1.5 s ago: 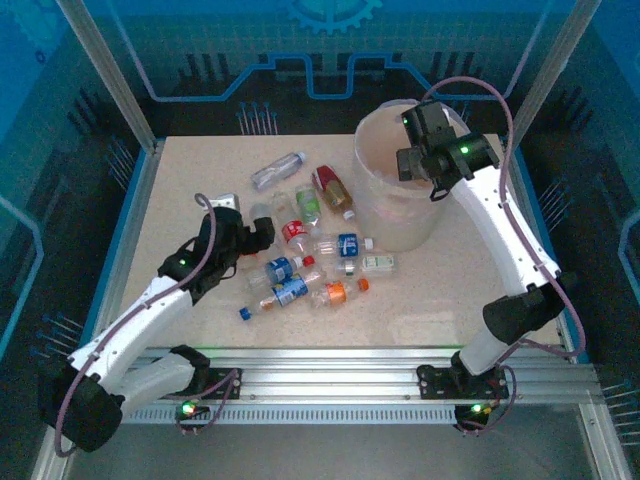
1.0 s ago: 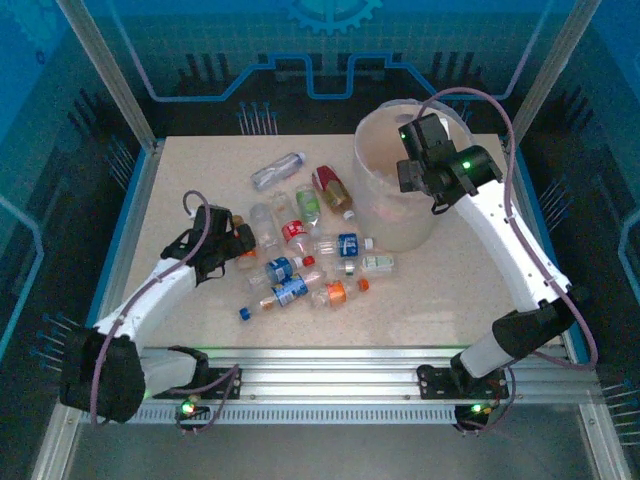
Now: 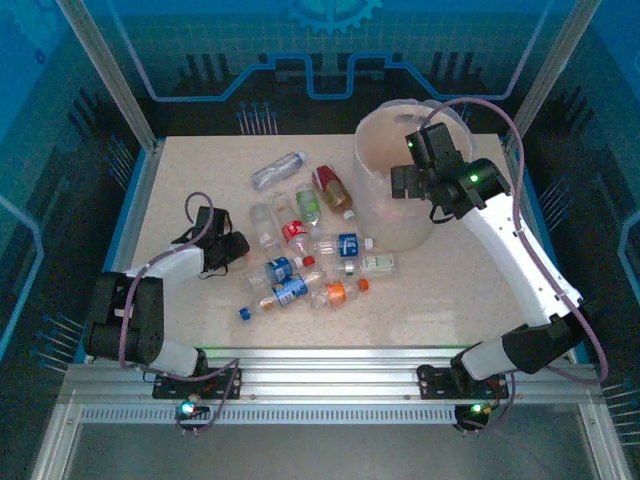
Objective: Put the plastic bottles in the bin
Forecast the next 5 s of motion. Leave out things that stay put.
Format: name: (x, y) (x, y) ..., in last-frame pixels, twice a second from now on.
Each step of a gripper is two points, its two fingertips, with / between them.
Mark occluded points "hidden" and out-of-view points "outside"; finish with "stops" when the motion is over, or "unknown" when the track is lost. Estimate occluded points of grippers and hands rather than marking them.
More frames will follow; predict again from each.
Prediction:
orange NFC juice bottle: (234, 241) (246, 218) (257, 195) (340, 178) (346, 177) (360, 162) (391, 128) (416, 147) (424, 163) hidden hidden
robot's left gripper: (224, 256)/(241, 247) (222, 249)/(233, 242) (251, 212)/(263, 210) (330, 191)/(340, 196) (340, 191)/(350, 198) (329, 185)/(353, 202) (282, 190)/(314, 204) (255, 203)/(291, 212) (249, 207)/(287, 214) (247, 214)/(284, 220) (260, 234)/(294, 252)
robot's right gripper: (404, 180)/(448, 177) (394, 179)/(438, 178) (375, 176)/(413, 176) (347, 165)/(375, 163) (343, 153)/(359, 152) (349, 146)/(361, 146) (383, 99)/(400, 97) (407, 133)/(422, 130) (417, 162)/(431, 160) (408, 168)/(436, 164) (406, 149)/(446, 146)

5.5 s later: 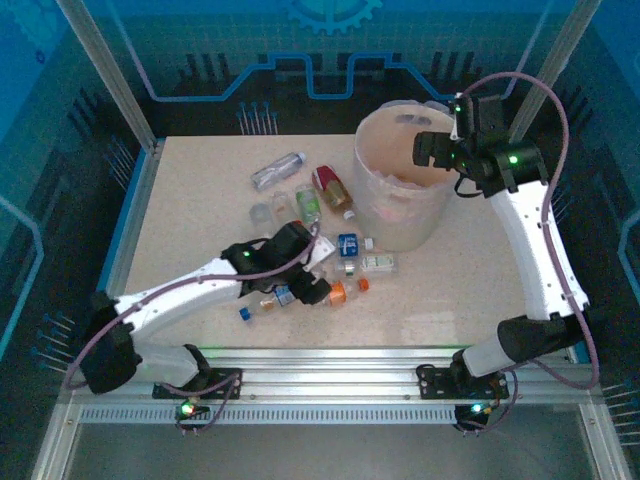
small bottle with orange cap and label: (338, 293) (338, 293) (338, 293) (338, 293) (337, 292) (337, 279) (338, 246) (339, 214) (341, 194) (342, 187) (352, 168)
robot's left gripper: (303, 261)/(324, 287) (331, 279)/(345, 305) (329, 284)/(341, 309) (327, 285)/(338, 310) (324, 295)/(334, 316) (325, 298)/(333, 315) (336, 283)/(345, 301) (330, 229)/(345, 243) (334, 206)/(349, 218) (336, 199)/(351, 211) (335, 198)/(350, 209)
robot's right gripper: (424, 148)/(469, 151) (435, 156)/(479, 163) (432, 154)/(476, 162) (431, 155)/(474, 162) (431, 155)/(474, 162) (430, 155)/(473, 162) (425, 162)/(466, 168) (394, 171)/(425, 172) (347, 171)/(371, 169) (324, 176)/(347, 171) (326, 177)/(337, 175)

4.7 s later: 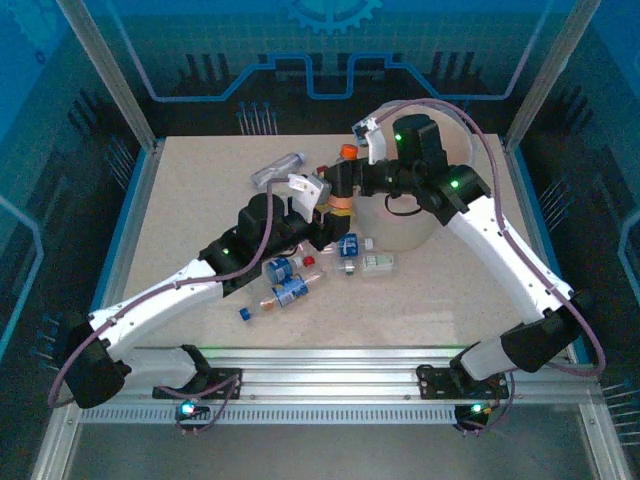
small bottle with orange cap and label: (342, 186) (359, 156) (377, 125) (395, 119) (403, 144) (407, 162) (409, 178) stops
robot's left gripper: (336, 198)/(351, 210) (327, 189)/(356, 211) (294, 187)/(327, 209) (251, 203)/(290, 216) (238, 213)/(278, 220) (241, 226)/(281, 234) (240, 234)/(279, 240) (230, 239)/(269, 239) (224, 241)/(259, 232) (235, 233)/(269, 222) (243, 234)/(275, 222)
robot's right gripper: (322, 179)/(342, 174) (328, 174)/(340, 171) (354, 124)/(370, 121) (391, 102)/(408, 100) (394, 149)/(410, 147) (390, 171)/(410, 169) (386, 173)/(414, 171) (393, 149)/(433, 147) (410, 154)/(452, 154) (425, 158)/(466, 163) (419, 158)/(459, 164)

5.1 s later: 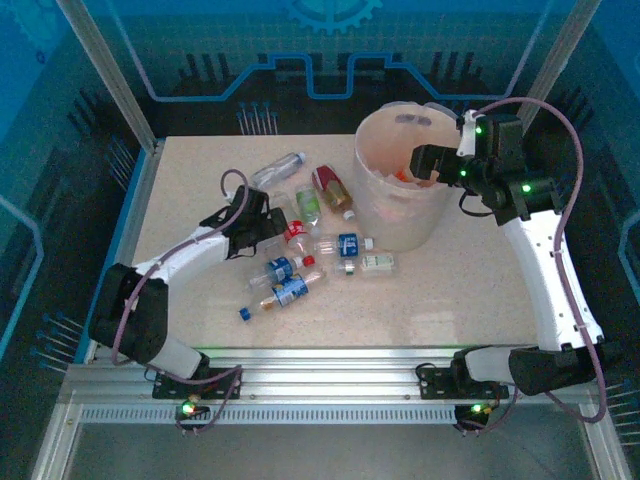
clear square bottle with white label: (265, 228) (265, 228) (264, 226) (276, 204) (288, 182) (299, 165) (310, 154) (321, 143) (327, 139) (325, 145) (344, 142)
robot's left gripper: (244, 233)/(276, 221) (250, 236)/(276, 225) (255, 230)/(268, 222) (248, 211)/(262, 204) (262, 191)/(274, 187) (303, 166)/(313, 167) (330, 153)/(331, 153) (330, 147)/(328, 145) (326, 148)/(324, 148) stops
robot's right gripper: (419, 158)/(458, 164) (415, 159)/(454, 164) (412, 159)/(450, 164) (406, 159)/(442, 162) (404, 160)/(438, 163) (388, 163)/(415, 163) (358, 166)/(376, 152) (341, 154)/(356, 141) (339, 143)/(352, 134) (339, 143)/(349, 135) (329, 138)/(334, 133)

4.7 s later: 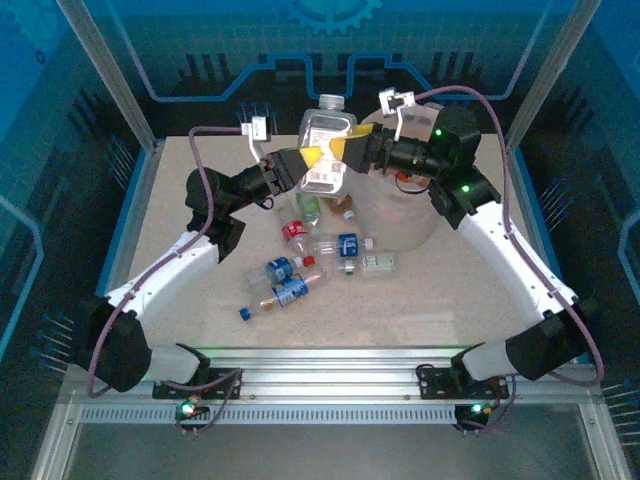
clear square bottle with white label: (325, 148) (357, 138) (389, 129) (413, 129) (408, 156) (404, 171) (401, 179) stops
robot's left gripper: (323, 150)/(320, 151) (322, 147)/(319, 149) (297, 158)/(301, 160) (242, 181)/(266, 179) (236, 195)/(264, 189) (238, 203)/(268, 196) (240, 222)/(272, 219) (259, 248)/(293, 257) (280, 272)/(307, 289) (285, 276)/(306, 294) (284, 279)/(303, 296)
robot's right gripper: (333, 144)/(341, 135) (330, 138)/(334, 133) (354, 127)/(367, 124) (410, 121)/(428, 123) (403, 152)/(421, 153) (396, 169)/(412, 169) (390, 169)/(416, 169) (404, 138)/(445, 141) (427, 155)/(468, 163) (437, 163)/(478, 173) (435, 165)/(475, 176)

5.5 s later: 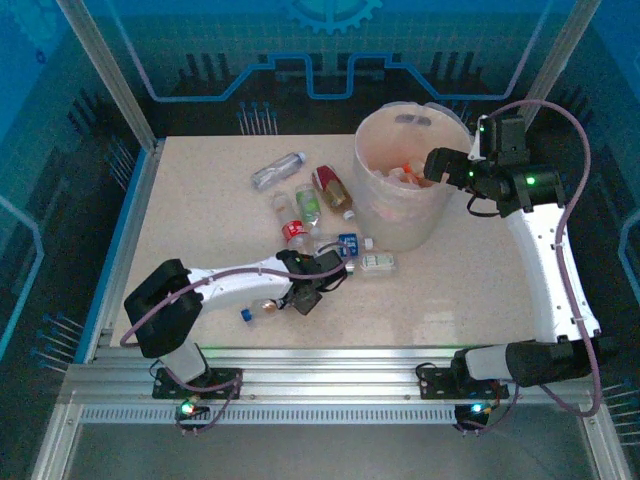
Pepsi bottle with blue cap: (287, 295) (289, 298) (290, 301) (296, 296) (316, 249) (332, 215) (337, 206) (339, 205) (353, 186) (375, 176) (399, 171)
robot's left gripper: (287, 283)/(304, 299) (289, 288)/(308, 307) (290, 293)/(304, 309) (295, 289)/(307, 302) (317, 252)/(331, 262) (333, 203)/(344, 211) (342, 200)/(351, 209) (344, 200)/(353, 208) (336, 190)/(359, 211) (297, 190)/(326, 209) (276, 190)/(310, 203)
robot's right gripper: (434, 166)/(474, 177) (435, 165)/(475, 177) (435, 165)/(475, 177) (433, 166)/(472, 178) (414, 171)/(447, 179) (357, 194)/(380, 179) (336, 188)/(359, 171) (327, 186)/(345, 171) (337, 173)/(353, 163) (397, 95)/(422, 90) (421, 108)/(445, 106)

